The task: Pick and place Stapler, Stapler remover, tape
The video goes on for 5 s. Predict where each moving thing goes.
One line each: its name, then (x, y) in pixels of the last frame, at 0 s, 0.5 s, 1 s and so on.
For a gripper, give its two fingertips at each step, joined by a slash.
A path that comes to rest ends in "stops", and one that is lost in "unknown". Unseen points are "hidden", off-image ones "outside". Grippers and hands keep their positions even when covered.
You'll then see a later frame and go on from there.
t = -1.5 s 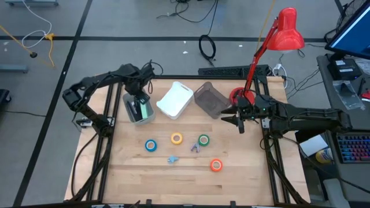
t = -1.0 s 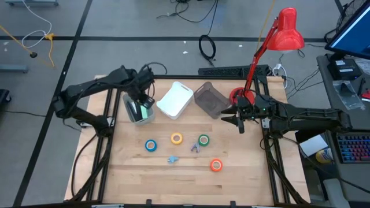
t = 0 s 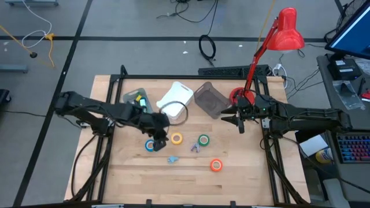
light blue staple remover: (173, 159) (173, 159) (173, 159) (173, 159) (173, 159) (173, 159) (173, 159) (173, 160) (172, 160) (171, 159) (179, 147)
robot's left gripper: (167, 135)/(169, 140) (169, 148)/(170, 153) (171, 149)/(172, 154) (171, 151)/(172, 155) (173, 152)/(174, 156) (172, 153)/(173, 157) (171, 154)/(172, 158) (172, 157)/(172, 158) (172, 158)/(172, 158) (171, 157)/(171, 157) (175, 147)/(175, 147)

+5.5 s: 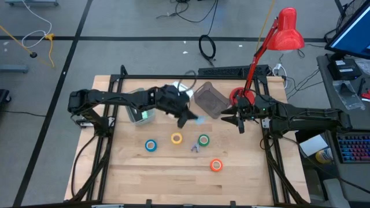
light blue staple remover: (200, 120) (206, 95) (210, 91) (210, 96) (211, 97) (211, 98) (211, 98) (211, 98) (211, 98) (211, 96) (211, 92)
robot's left gripper: (198, 117)/(198, 117) (203, 84)/(203, 84) (206, 91)/(206, 91) (207, 96)/(207, 96) (207, 96)/(207, 96) (207, 98)/(207, 98) (207, 98)/(207, 98) (207, 98)/(207, 98) (207, 98)/(207, 99) (207, 96)/(208, 98) (195, 85)/(198, 89)
robot's right gripper: (221, 118)/(221, 113) (219, 107)/(220, 101) (213, 101)/(215, 94) (213, 100)/(214, 92) (213, 99)/(214, 93) (210, 98)/(211, 94) (211, 98)/(211, 95) (211, 98)/(211, 97) (210, 98)/(210, 98) (210, 98)/(210, 98) (215, 93)/(215, 93)

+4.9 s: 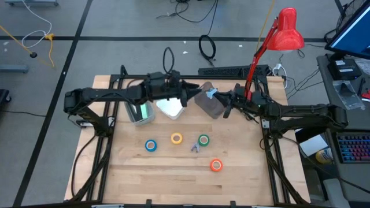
light blue staple remover: (211, 93) (212, 89) (211, 94) (214, 101) (218, 104) (219, 104) (220, 105) (221, 106) hidden (222, 107) (222, 107)
robot's left gripper: (200, 85)/(202, 89) (187, 86)/(191, 91) (184, 85)/(187, 90) (168, 81)/(171, 86) (158, 87)/(161, 91) (158, 88)/(161, 93) (159, 90)/(162, 94) (159, 91)/(162, 95) (161, 95)/(164, 100) (164, 105)/(165, 110) (162, 119)/(161, 127)
robot's right gripper: (213, 93)/(213, 93) (218, 90)/(218, 90) (217, 95)/(217, 95) (219, 101)/(219, 101) (222, 105)/(222, 105) (224, 105)/(224, 105) (223, 104)/(223, 104) (220, 98)/(221, 97) (212, 106)/(212, 104) (206, 132)/(205, 131) (202, 144)/(200, 142)

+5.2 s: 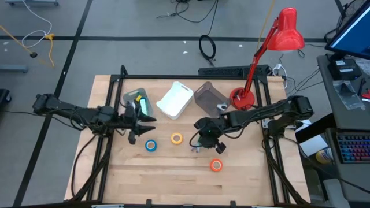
purple staple remover: (195, 147) (195, 147) (195, 147) (195, 147) (195, 147) (195, 147) (190, 141) (193, 113) (202, 96) (207, 98) (211, 99)
robot's left gripper: (157, 120)/(156, 127) (150, 125)/(149, 131) (145, 123)/(143, 129) (145, 123)/(143, 130) (145, 122)/(143, 129) (145, 122)/(143, 129) (145, 122)/(143, 128) (145, 122)/(143, 128) stops
robot's right gripper: (202, 145)/(199, 142) (201, 147)/(197, 144) (199, 149)/(196, 146) (199, 149)/(196, 147) (199, 149)/(198, 148) (198, 147)/(198, 147) (192, 143)/(192, 143) (196, 109)/(196, 109) (208, 96)/(208, 96) (211, 98)/(211, 98) (212, 99)/(212, 99)

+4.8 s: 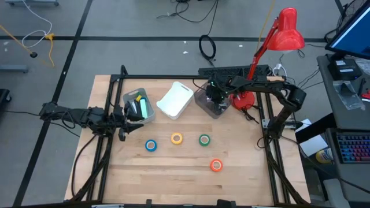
green tape roll: (204, 140) (204, 140) (204, 140) (204, 140) (204, 140) (204, 140) (204, 140) (204, 140) (205, 139) (192, 127) (181, 104)
robot's right gripper: (211, 100)/(211, 100) (213, 100)/(213, 100) (212, 100)/(213, 100) (212, 99)/(212, 96) (209, 108)/(209, 105) (214, 134)/(212, 130) (210, 143)/(206, 138) (210, 145)/(206, 141) (209, 144)/(207, 142) (197, 134)/(196, 133) (177, 107)/(177, 105)

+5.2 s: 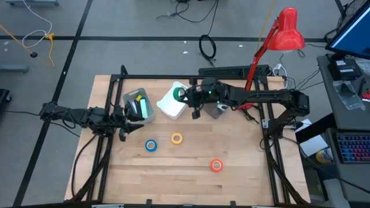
green tape roll: (179, 94) (176, 93) (172, 96) (171, 102) (174, 107) (174, 102) (173, 103) (173, 103) (173, 102) (173, 101) (172, 95)
robot's left gripper: (145, 119)/(144, 126) (145, 117)/(144, 123) (139, 101)/(138, 106) (152, 102)/(151, 107) (169, 98)/(171, 104) (167, 102)/(169, 108) (171, 101)/(173, 107) (172, 96)/(174, 102) (172, 96)/(174, 100) (173, 97)/(173, 98) (171, 92)/(172, 92)
robot's right gripper: (178, 100)/(178, 99) (175, 98)/(175, 96) (172, 103)/(171, 102) (173, 108)/(172, 107) (178, 111)/(177, 110) (178, 107)/(176, 106) (176, 107)/(175, 106) (177, 108)/(176, 107) (177, 108)/(176, 107) (176, 107)/(174, 105) (187, 96)/(183, 93)

